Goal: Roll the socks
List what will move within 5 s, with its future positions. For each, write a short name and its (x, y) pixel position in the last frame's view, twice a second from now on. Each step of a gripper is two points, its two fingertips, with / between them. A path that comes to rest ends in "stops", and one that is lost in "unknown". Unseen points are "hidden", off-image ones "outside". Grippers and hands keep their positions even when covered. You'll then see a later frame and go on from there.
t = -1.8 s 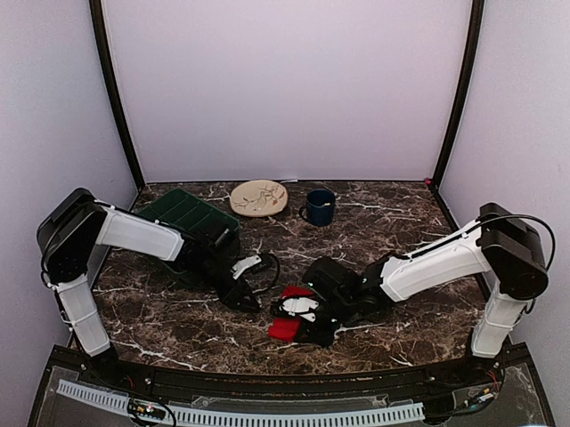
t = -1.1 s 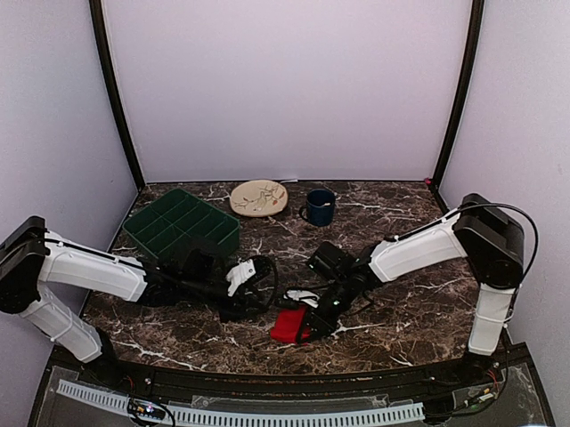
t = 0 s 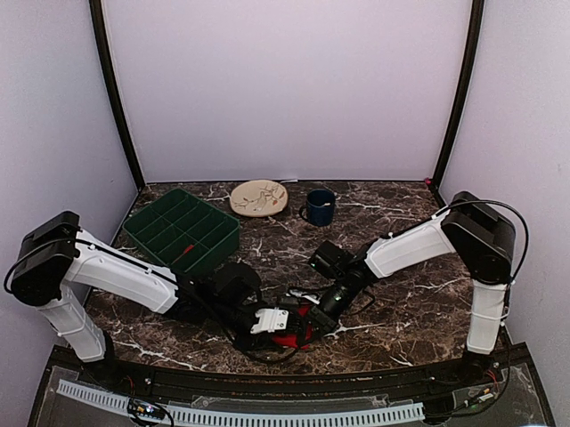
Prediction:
red socks: (293, 325) (295, 326) (296, 326) (296, 326) (295, 325) (293, 323) (290, 322) (286, 322) (284, 321) stops
robot's left gripper: (285, 335)/(282, 349) (287, 328)/(284, 344) (287, 338)/(285, 348) (289, 343)/(288, 347) (288, 341)/(287, 344) (284, 337)/(284, 339) (284, 338)/(284, 340) (280, 339)/(280, 340) (278, 337)/(278, 338) stops
robot's right gripper: (299, 344)/(299, 343) (299, 345)/(300, 344) (300, 346)/(300, 345) (302, 348)/(304, 347) (310, 340)/(312, 338) (319, 330)/(323, 328) (320, 321)/(325, 314) (307, 334)/(312, 323) (298, 340)/(302, 326) (294, 341)/(298, 326) (291, 344)/(295, 328)

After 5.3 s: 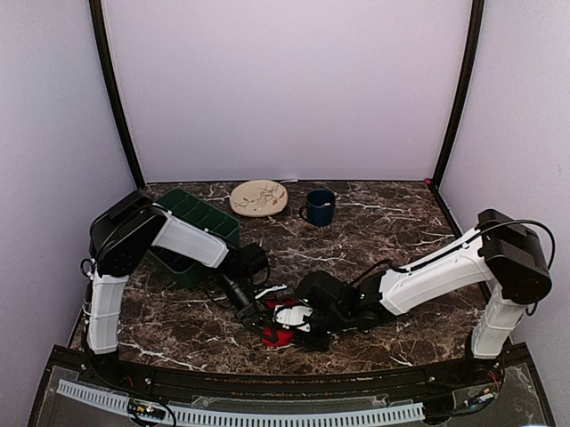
robot's left gripper: (275, 341)/(275, 341) (275, 340)/(274, 341) (273, 338)/(273, 339) (270, 336)/(271, 337) (266, 335)/(268, 336) (263, 333)/(264, 334) (256, 316)/(259, 317) (258, 303)/(261, 305) (246, 291)/(251, 294) (251, 290)/(257, 297) (248, 294)/(255, 305)
robot's right gripper: (290, 342)/(292, 332) (289, 339)/(290, 336) (290, 339)/(291, 336) (290, 338)/(290, 336) (291, 336)/(291, 334) (291, 336)/(291, 334) (286, 337)/(287, 335) (283, 342)/(283, 340) stops

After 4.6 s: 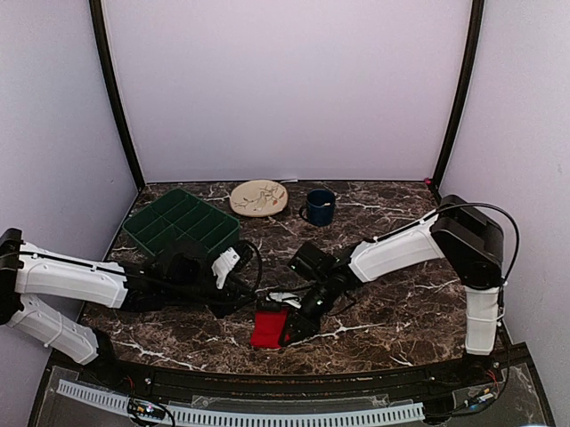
red socks: (270, 326) (271, 323) (272, 325) (273, 327) (273, 328) (275, 331) (275, 332) (274, 339) stops
robot's left gripper: (250, 290)/(257, 298) (250, 300)/(256, 312) (263, 329)/(266, 347) (265, 331)/(267, 349) (263, 329)/(265, 346) (266, 341)/(266, 347) (265, 342)/(265, 346) (263, 350)/(263, 354) (263, 352)/(264, 355) stops
robot's right gripper: (281, 343)/(281, 342) (280, 338)/(281, 337) (282, 340)/(283, 340) (282, 341)/(283, 341) (283, 342)/(283, 341) (285, 345)/(285, 344) (294, 338)/(296, 336) (302, 330)/(306, 326) (308, 326)/(312, 318) (292, 342)/(297, 328) (286, 360)/(288, 346)

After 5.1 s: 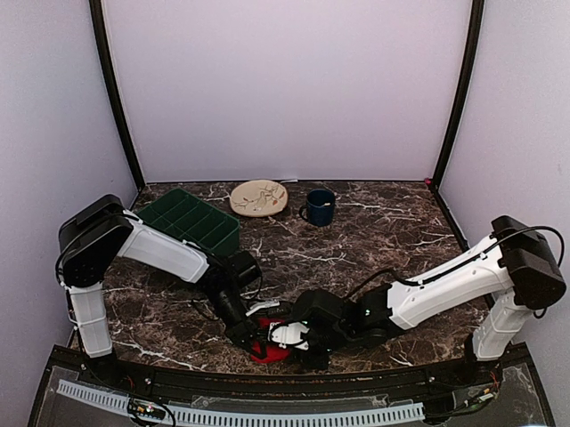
robot's left gripper: (264, 355)/(264, 357) (263, 355)/(263, 357) (263, 357)/(263, 358) (261, 358)/(262, 359) (260, 355)/(261, 358) (252, 333)/(255, 337) (251, 314)/(254, 319) (242, 297)/(247, 304) (250, 313)/(252, 325) (258, 329)/(257, 344) (266, 337)/(264, 353)
robot's right gripper: (286, 361)/(287, 347) (283, 363)/(284, 349) (281, 362)/(282, 350) (277, 359)/(278, 351) (276, 354)/(276, 352) (276, 352)/(276, 351) (278, 348)/(279, 347) (281, 347)/(281, 346) (285, 346)/(285, 345) stops

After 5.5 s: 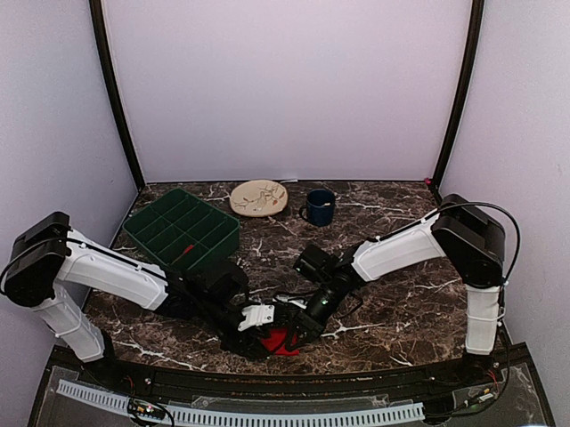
robot's left gripper: (270, 337)/(268, 353) (272, 340)/(270, 352) (273, 345)/(272, 350) (272, 345)/(271, 349) (268, 346)/(268, 350) (269, 349)/(268, 352) (269, 350)/(269, 352) (270, 350)/(269, 352) (269, 350)/(269, 353) (269, 349)/(269, 353) (270, 341)/(270, 347)
robot's right gripper: (288, 349)/(288, 348) (288, 349)/(289, 348) (289, 349)/(291, 347) (294, 344)/(297, 341) (301, 332)/(306, 328) (309, 330)/(315, 321) (304, 347)/(310, 331) (288, 358)/(291, 340) (287, 360)/(288, 343) (287, 354)/(287, 351) (287, 351)/(287, 348)

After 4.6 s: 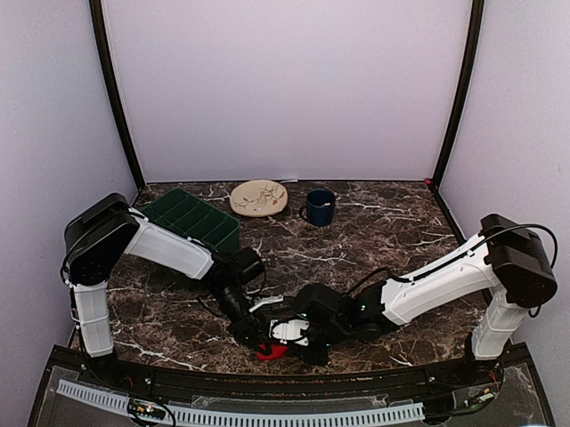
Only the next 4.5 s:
red socks: (274, 344) (275, 339) (277, 333) (279, 330) (281, 331) (283, 331) (285, 332) (286, 334) stops
robot's left gripper: (269, 349)/(269, 353) (268, 336)/(270, 343) (263, 325)/(266, 332) (257, 313)/(261, 320) (254, 301)/(260, 309) (262, 309)/(266, 321) (265, 313)/(267, 328) (273, 325)/(273, 341) (277, 331)/(276, 349) (278, 332)/(277, 348)
robot's right gripper: (287, 354)/(287, 351) (286, 349)/(287, 346) (287, 343)/(287, 340) (288, 341)/(289, 338) (290, 339)/(292, 337) (293, 339)/(294, 338) (295, 343)/(295, 343) stops

